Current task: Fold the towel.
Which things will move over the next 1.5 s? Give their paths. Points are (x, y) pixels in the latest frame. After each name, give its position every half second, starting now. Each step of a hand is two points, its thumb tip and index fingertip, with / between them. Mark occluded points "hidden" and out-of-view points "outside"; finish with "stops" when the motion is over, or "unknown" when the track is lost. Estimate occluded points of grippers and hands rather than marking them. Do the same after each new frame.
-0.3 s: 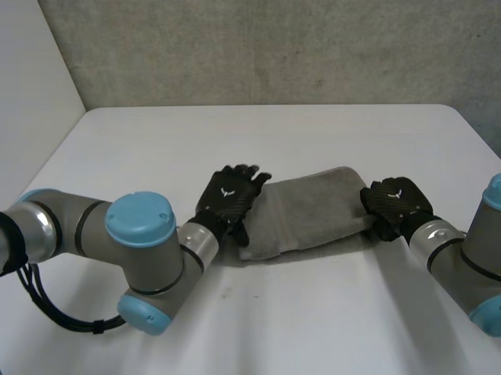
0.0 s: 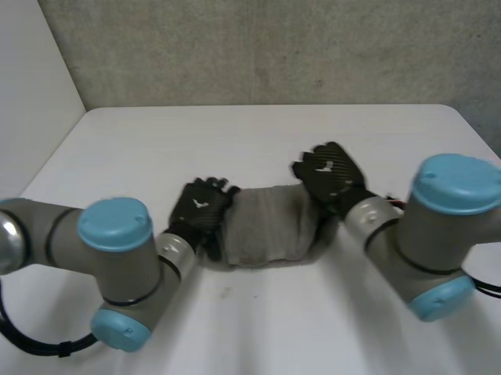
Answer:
gray towel: (269, 223) (247, 224) (250, 227) (247, 229)
left robot hand: (215, 258)/(238, 189) (124, 205)/(129, 128) (224, 182)/(233, 96) (218, 243)/(226, 177)
right robot hand: (311, 198)/(295, 172) (200, 285)/(173, 267) (265, 216)/(245, 138) (265, 247)/(255, 186)

